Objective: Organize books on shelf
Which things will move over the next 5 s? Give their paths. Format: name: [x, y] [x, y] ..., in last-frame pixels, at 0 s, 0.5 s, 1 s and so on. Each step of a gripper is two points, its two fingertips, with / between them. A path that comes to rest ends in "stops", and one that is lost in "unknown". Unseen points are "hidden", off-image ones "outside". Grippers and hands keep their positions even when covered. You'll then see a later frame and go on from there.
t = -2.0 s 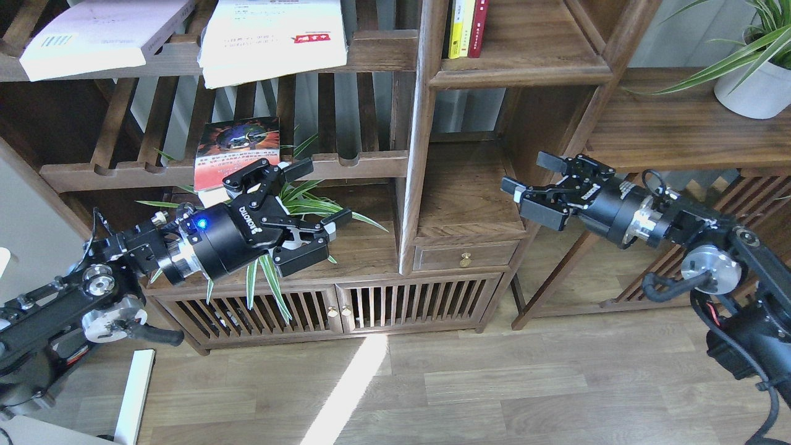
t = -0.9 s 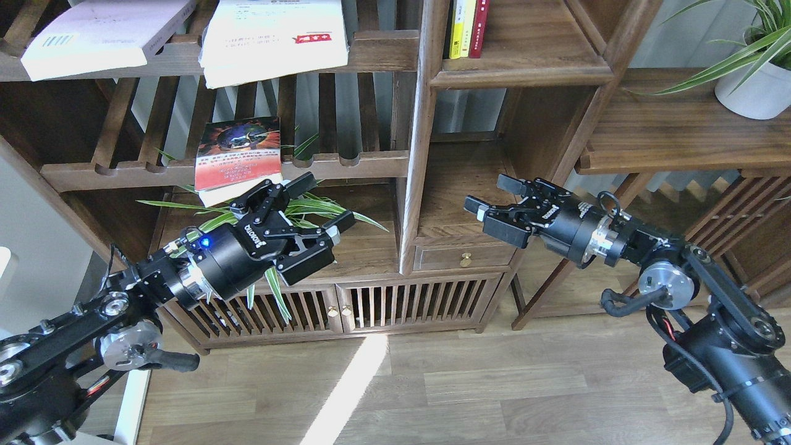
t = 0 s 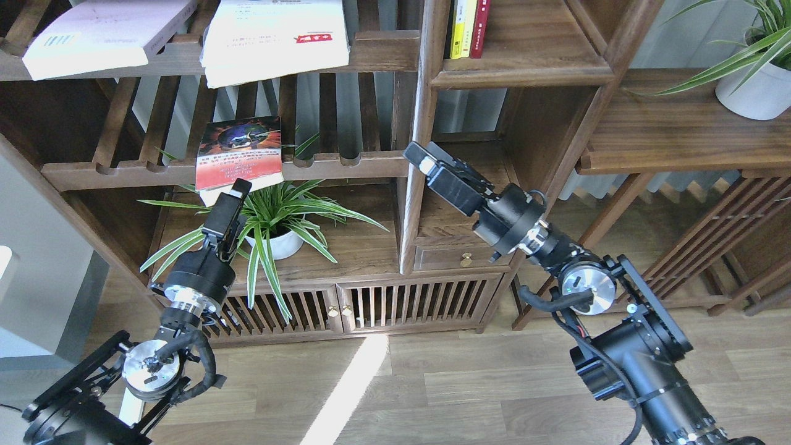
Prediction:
robot's left gripper: [225, 189]/[279, 211] [224, 195]/[277, 208] [213, 166]/[267, 177] [219, 176]/[272, 188] [221, 183]/[272, 194] [207, 176]/[259, 186] [204, 165]/[255, 176] [210, 166]/[256, 176] [212, 164]/[250, 173] [209, 164]/[240, 170] [215, 162]/[233, 166]
robot's right gripper: [440, 114]/[399, 167] [393, 107]/[356, 166] [378, 132]/[345, 191] [376, 136]/[344, 195] [376, 137]/[344, 195] [373, 142]/[342, 201] [368, 149]/[338, 208] [365, 156]/[337, 214] [364, 159]/[336, 218] [364, 165]/[336, 223] [364, 166]/[336, 224]

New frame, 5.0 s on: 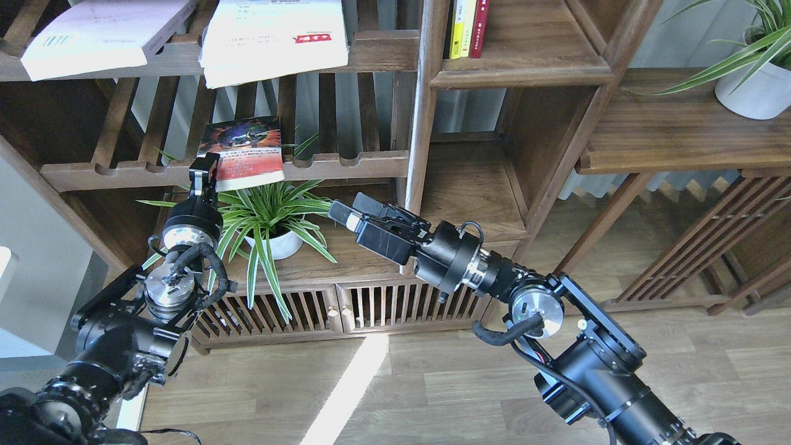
red book with globe cover: [240, 155] [239, 152] [259, 176] [254, 189] [268, 180] [281, 175] [274, 192] [297, 212] [319, 224] [328, 228] [335, 237]
robot's left gripper: [215, 163]/[233, 166] [222, 159]/[224, 160] [242, 194]/[243, 194] [230, 211]/[232, 211] [247, 193]/[248, 193] [259, 189]/[259, 190] [230, 211]/[231, 212] [264, 222]/[264, 222] [287, 233]/[288, 233] [296, 235]/[297, 236] [304, 245]/[306, 247]
robot's right gripper: [364, 166]/[336, 224] [360, 170]/[332, 228] [366, 189]/[339, 245] [353, 217]/[328, 275] [358, 229]/[332, 285] [363, 237]/[337, 292] [365, 248]/[342, 302] [368, 245]/[343, 298] [368, 209]/[341, 261] [359, 209]/[336, 255] [356, 210]/[334, 255]

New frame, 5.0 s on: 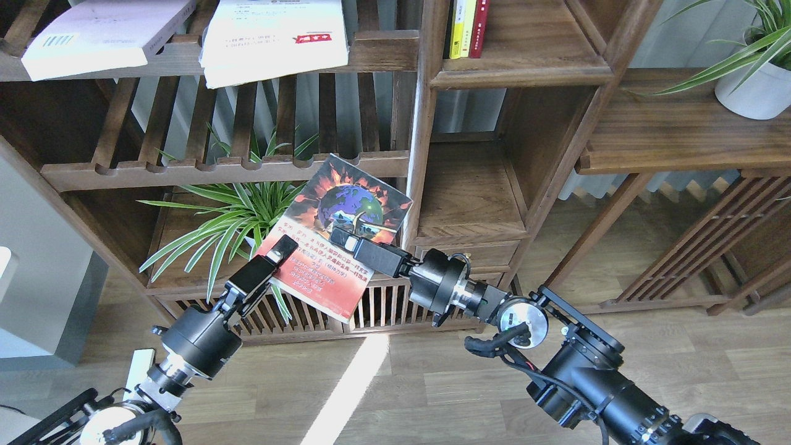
red book with globe cover: [335, 237] [332, 236] [329, 239] [329, 239] [330, 236] [371, 212] [427, 179] [503, 115] [562, 35] [584, 2] [559, 0]
robot's left gripper: [304, 245]/[305, 246] [302, 248]/[309, 254] [286, 248]/[305, 263] [272, 239]/[305, 265] [247, 259]/[294, 299] [194, 274]/[240, 310] [141, 278]/[189, 309] stops
robot's right gripper: [356, 210]/[334, 255] [351, 209]/[336, 234] [341, 216]/[333, 228] [338, 223]/[335, 228] [339, 220]/[336, 225] [351, 208]/[349, 212] [439, 160]/[437, 163] [507, 94]/[506, 97] [575, 7]/[572, 11] outside outside

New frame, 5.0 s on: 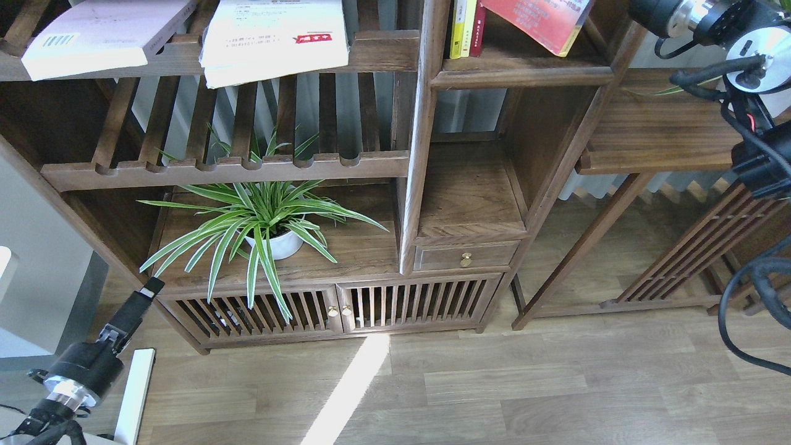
red book with globe cover: [556, 0] [563, 0] [582, 0] [580, 0] [554, 0] [542, 0] [530, 0] [526, 0] [521, 0] [512, 0] [503, 0]

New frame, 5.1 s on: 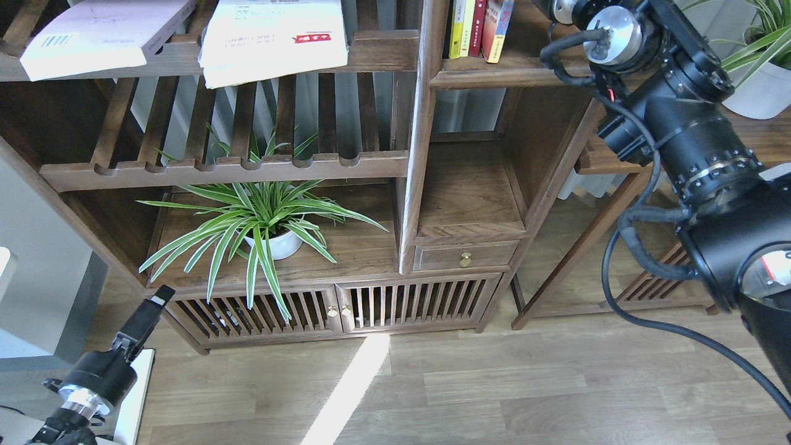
robot's left gripper: [147, 289]/[195, 318] [149, 288]/[196, 317] [148, 289]/[196, 318] [151, 272]/[199, 301] [153, 237]/[202, 267] [144, 190]/[199, 221] [110, 129]/[174, 158] [117, 98]/[186, 127] [110, 67]/[190, 94] [89, 41]/[172, 65] [117, 56]/[194, 80]
robot's right gripper: outside outside outside outside outside outside outside outside outside outside/[627, 36] outside/[629, 33]

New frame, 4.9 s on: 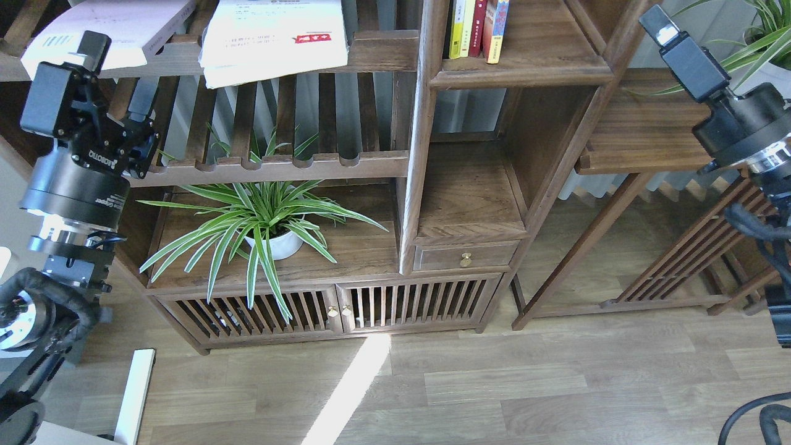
robot's left gripper: [108, 48]/[187, 72] [107, 59]/[180, 74] [79, 65]/[152, 75] [62, 47]/[136, 55] [73, 36]/[144, 41] [78, 31]/[148, 38] [79, 41]/[147, 46] [88, 32]/[149, 36] [94, 27]/[145, 31] [97, 29]/[137, 32] [108, 26]/[133, 29]

